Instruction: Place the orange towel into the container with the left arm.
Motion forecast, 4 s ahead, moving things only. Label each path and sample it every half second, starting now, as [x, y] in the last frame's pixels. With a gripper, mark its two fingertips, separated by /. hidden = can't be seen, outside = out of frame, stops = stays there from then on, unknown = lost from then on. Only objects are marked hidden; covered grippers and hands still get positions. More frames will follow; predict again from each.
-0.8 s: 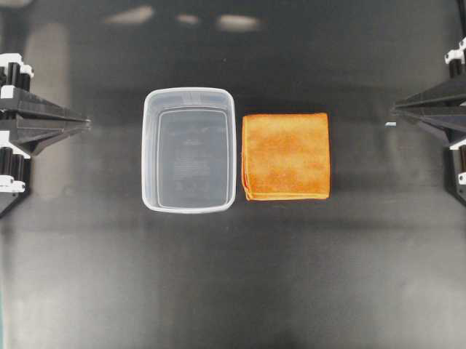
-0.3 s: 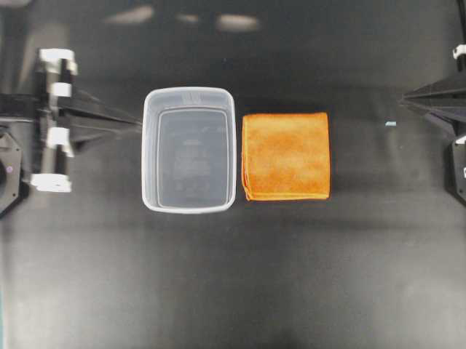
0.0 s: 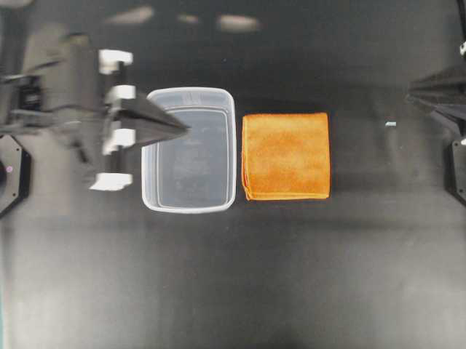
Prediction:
orange towel: [286, 156] [286, 156] [286, 156] [286, 156] [280, 166] [281, 141] [253, 139] [225, 137] [201, 136]
left gripper: [190, 127]/[189, 132] [258, 100]/[261, 146] [293, 113]/[292, 160] [291, 123]/[291, 171] [282, 158]/[281, 166] [268, 130]/[266, 137] [243, 126]/[242, 133] [217, 123]/[217, 129] [196, 120]/[196, 127]
right gripper: [409, 87]/[406, 97] [421, 68]/[426, 116] [429, 65]/[434, 115] [431, 65]/[438, 113] [437, 63]/[444, 111] [445, 65]/[453, 114] stops

